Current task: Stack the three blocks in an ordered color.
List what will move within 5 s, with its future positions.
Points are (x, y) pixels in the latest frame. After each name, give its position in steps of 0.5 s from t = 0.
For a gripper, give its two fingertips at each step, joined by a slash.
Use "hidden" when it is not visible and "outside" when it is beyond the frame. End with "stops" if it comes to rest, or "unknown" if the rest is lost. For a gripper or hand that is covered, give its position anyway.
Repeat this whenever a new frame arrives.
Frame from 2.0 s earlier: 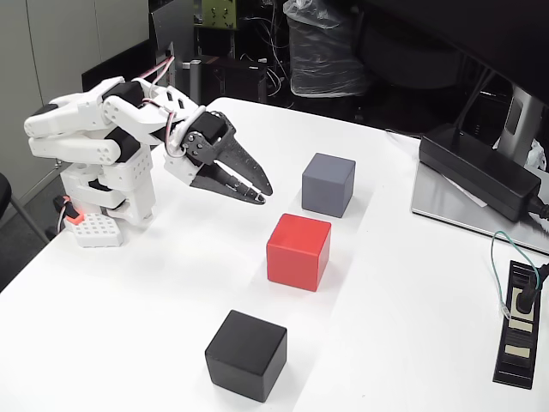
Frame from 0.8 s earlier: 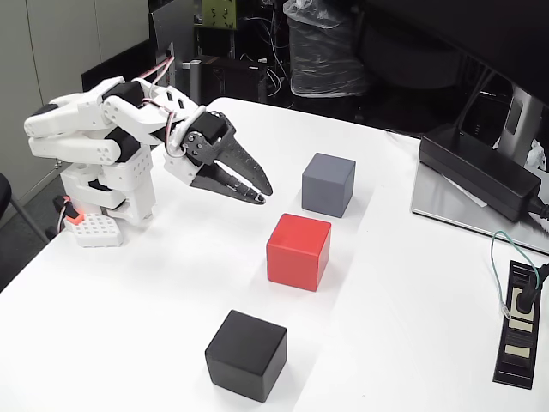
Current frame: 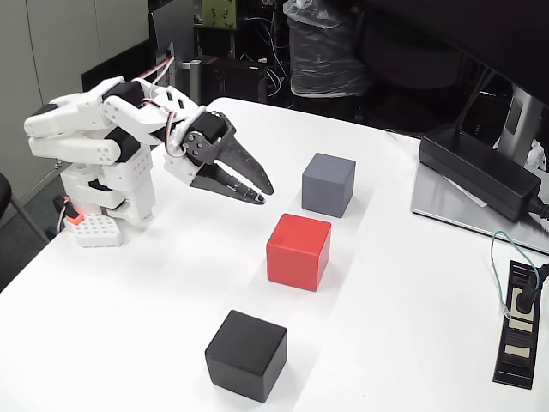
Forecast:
gray cube: (329, 185) (329, 185) (329, 185) (329, 185) (328, 185) (328, 185) (327, 185) (337, 188) (349, 190) (352, 165) (340, 100)
gripper: (268, 202)/(273, 196) (267, 203)/(296, 165) (263, 125)/(291, 70) (254, 101)/(286, 51) (284, 94)/(329, 58) (289, 143)/(343, 134) (304, 171)/(356, 166) (316, 203)/(368, 203) (325, 202)/(364, 202) (326, 190)/(366, 189) (330, 102)/(371, 88)

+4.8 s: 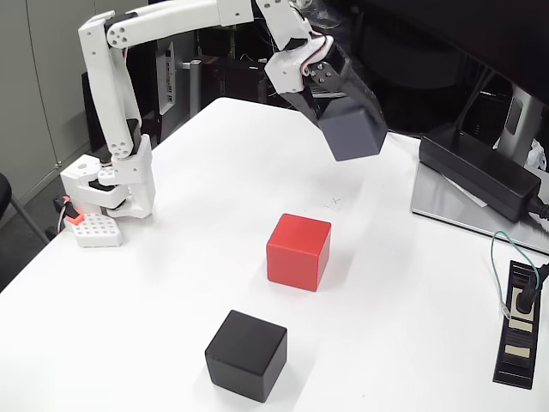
gray cube: (353, 127) (320, 58) (309, 125) (300, 175) (296, 200) (295, 216) (295, 216) (291, 209) stops
gripper: (334, 136)/(376, 128) (301, 69)/(343, 46) (277, 134)/(328, 121) (276, 185)/(325, 180) (275, 205)/(323, 204) (270, 220)/(319, 220) (270, 220)/(319, 219) (265, 211)/(315, 210) (264, 211)/(314, 210) (261, 207)/(338, 205) (262, 194)/(345, 184)

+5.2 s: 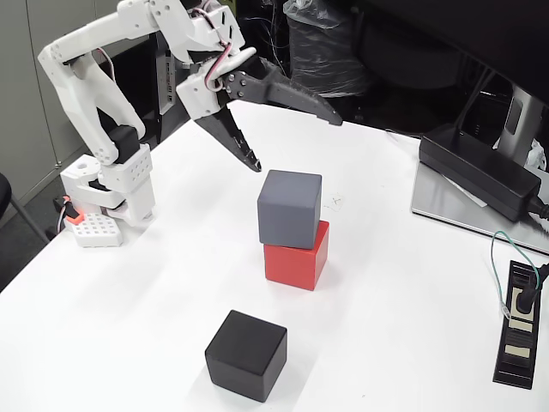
black cube: (246, 355) (246, 355) (246, 355) (246, 355) (253, 359) (263, 351) (272, 322) (281, 284) (286, 213) (291, 141) (284, 130)
gripper: (261, 168)/(343, 142) (179, 207)/(265, 191) (166, 267)/(255, 282) (200, 336)/(290, 366) (228, 349)/(315, 372) (235, 352)/(288, 366) (240, 351)/(293, 368) (263, 272)/(322, 279) (274, 185)/(337, 167) (280, 96)/(331, 63) (265, 130)/(315, 113)

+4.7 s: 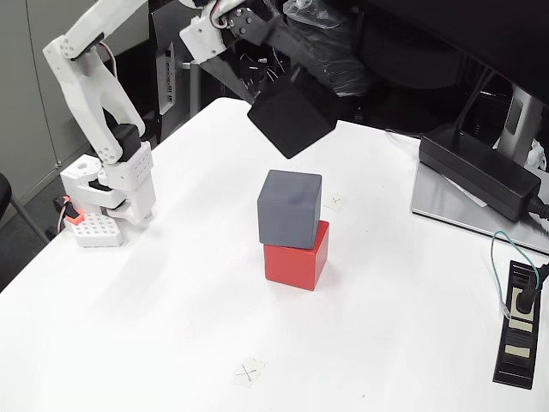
black cube: (293, 112) (278, 142) (269, 160) (268, 161) (267, 164) (266, 165) stops
gripper: (273, 114)/(323, 91) (256, 145)/(306, 134) (250, 154)/(299, 147) (250, 155)/(299, 148) (247, 150)/(324, 139) (246, 148)/(330, 136) (225, 83)/(293, 23) (205, 46)/(210, 36) (177, 41)/(179, 31) (239, 90)/(242, 83) (242, 129)/(242, 129)

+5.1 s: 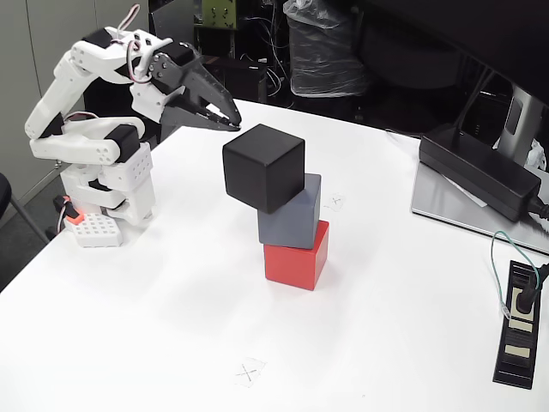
gripper: (242, 129)/(242, 128) (231, 147)/(231, 147) (227, 183)/(227, 183) (237, 207)/(238, 207) (244, 213)/(244, 213) stops

